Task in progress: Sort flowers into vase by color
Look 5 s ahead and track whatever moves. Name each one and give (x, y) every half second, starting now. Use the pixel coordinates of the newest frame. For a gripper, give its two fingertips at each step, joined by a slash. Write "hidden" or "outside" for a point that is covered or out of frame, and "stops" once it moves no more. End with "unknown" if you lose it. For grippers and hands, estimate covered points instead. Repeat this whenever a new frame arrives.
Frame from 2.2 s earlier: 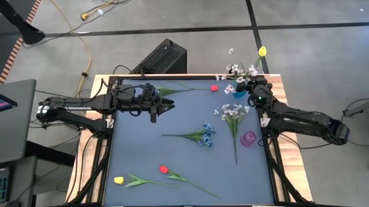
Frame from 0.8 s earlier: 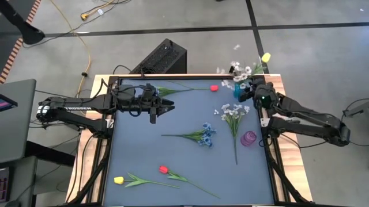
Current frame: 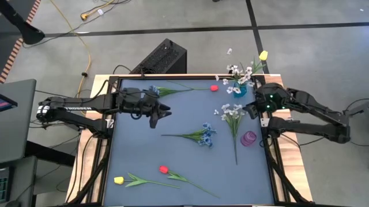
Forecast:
white flower bunch: (234, 122) (234, 122) (234, 122) (234, 122) (234, 122) (233, 122) (228, 120) (213, 112) (197, 97) (211, 48) (262, 21)
robot's left gripper: (170, 109)/(171, 113) (168, 112)/(168, 116) (168, 112)/(168, 117) (168, 115)/(168, 120) (168, 114)/(168, 119) (168, 109)/(169, 114) (168, 108)/(170, 112) (169, 107)/(170, 112) (169, 107)/(170, 112) (169, 108)/(170, 113) (169, 112)/(170, 117)
robot's right gripper: (241, 109)/(245, 106) (232, 126)/(235, 123) (224, 142)/(229, 140) (224, 137)/(229, 135) (230, 129)/(236, 126) (229, 131)/(237, 128) (230, 129)/(233, 128) (218, 124)/(219, 124) (201, 108)/(201, 107) (208, 65)/(208, 65) (251, 38)/(252, 37)

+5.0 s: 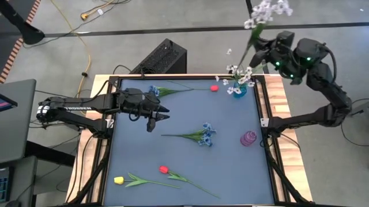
white flower bunch: (262, 21) (274, 35) (286, 49) (283, 54) (275, 57) (267, 59) (261, 60) (259, 60) (261, 64) (250, 71) (250, 71)
robot's left gripper: (169, 112)/(170, 117) (168, 104)/(170, 108) stops
robot's right gripper: (251, 38)/(252, 37) (277, 41)/(278, 41) (276, 56)/(277, 56) (270, 61)/(271, 61) (261, 66)/(262, 66) (258, 66)/(259, 66) (252, 67)/(253, 67) (250, 68)/(253, 68) (249, 72)/(256, 71) (248, 82)/(255, 80) (248, 89)/(254, 87)

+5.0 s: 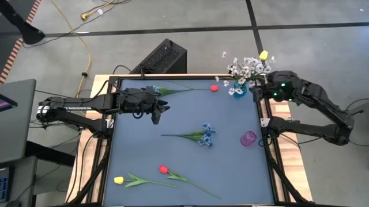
yellow tulip with spread leaves: (138, 181) (138, 181) (138, 181) (138, 181) (138, 181) (138, 181) (138, 181) (139, 180) (140, 180) (134, 167) (136, 166)
robot's left gripper: (168, 103)/(170, 107) (168, 106)/(170, 110) (164, 122)/(164, 126) (158, 147)/(156, 152) (146, 172)/(144, 178) (150, 183)/(148, 189) (153, 180)/(152, 185) (151, 182)/(151, 183) (158, 179)/(158, 179) (156, 158)/(156, 158) (158, 150)/(158, 150)
robot's right gripper: (248, 89)/(254, 87) (252, 77)/(254, 76) (224, 99)/(225, 96) (213, 141)/(215, 133) (200, 165)/(200, 154) (184, 181)/(186, 171) (177, 186)/(180, 177) (179, 191)/(181, 182) (184, 196)/(185, 186) (195, 187)/(193, 176) (182, 158)/(179, 149)

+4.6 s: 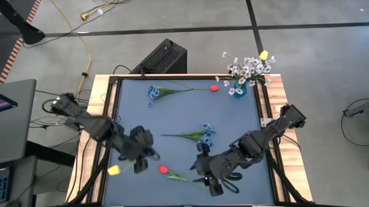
yellow tulip with spread leaves: (131, 163) (138, 167) (142, 169) (144, 173) (145, 177) (138, 169) (128, 139) (127, 110) (127, 103) (126, 103) (132, 95)
robot's left gripper: (154, 154)/(154, 154) (160, 151)/(160, 151) (165, 152)/(165, 152) (164, 152)/(164, 152) (166, 143)/(166, 147) (158, 114)/(158, 123) (159, 121)/(157, 132) (158, 124)/(155, 136) (150, 116)/(147, 127) (153, 115)/(151, 122) (154, 111)/(154, 111)
robot's right gripper: (194, 182)/(191, 171) (181, 150)/(178, 142) (181, 141)/(179, 134) (181, 139)/(181, 138) (186, 149)/(186, 149) (186, 161)/(185, 161) (175, 142)/(174, 141) (168, 132)/(168, 132) (167, 127)/(167, 126) (167, 125)/(167, 124) (168, 128)/(169, 119)

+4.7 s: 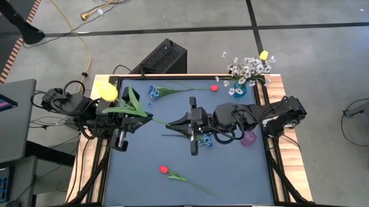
yellow tulip with spread leaves: (125, 105) (137, 89) (149, 74) (161, 58) (178, 60) (198, 56) (215, 49) (221, 55) (226, 59) (225, 60) (226, 64)
robot's left gripper: (152, 117)/(152, 118) (158, 102)/(158, 102) (172, 79)/(172, 79) (175, 69)/(175, 69) (190, 71)/(190, 71) (206, 66)/(206, 66) (223, 61)/(223, 61) (230, 63)/(230, 63) (232, 66)/(232, 66) (232, 67)/(232, 67) (232, 70)/(232, 70)
robot's right gripper: (167, 124)/(167, 124) (184, 126)/(184, 113) (223, 123)/(224, 112) (230, 130)/(233, 123) (233, 119)/(240, 114) (239, 108)/(246, 105) (239, 105)/(246, 102) (239, 105)/(246, 102) (238, 105)/(245, 101) (239, 102)/(245, 99) (237, 99)/(242, 95)

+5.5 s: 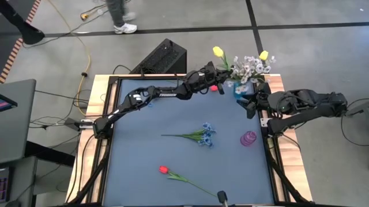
yellow tulip with spread leaves: (225, 65) (227, 67) (229, 68) (230, 70) (230, 70) (230, 71) (231, 71) (231, 72) (231, 71) (235, 69) (237, 69)
robot's left gripper: (233, 70)/(233, 70) (233, 73)/(233, 73) (234, 74)/(234, 74) (235, 77)/(235, 77) stops
robot's right gripper: (236, 101)/(241, 96) (236, 102)/(241, 97) (236, 101)/(240, 96) (233, 87)/(240, 80) (228, 75)/(236, 68) (226, 71)/(232, 65) (223, 71)/(227, 66) (227, 68)/(228, 67) (230, 67)/(230, 67) (235, 65)/(235, 64) (237, 64)/(238, 64)

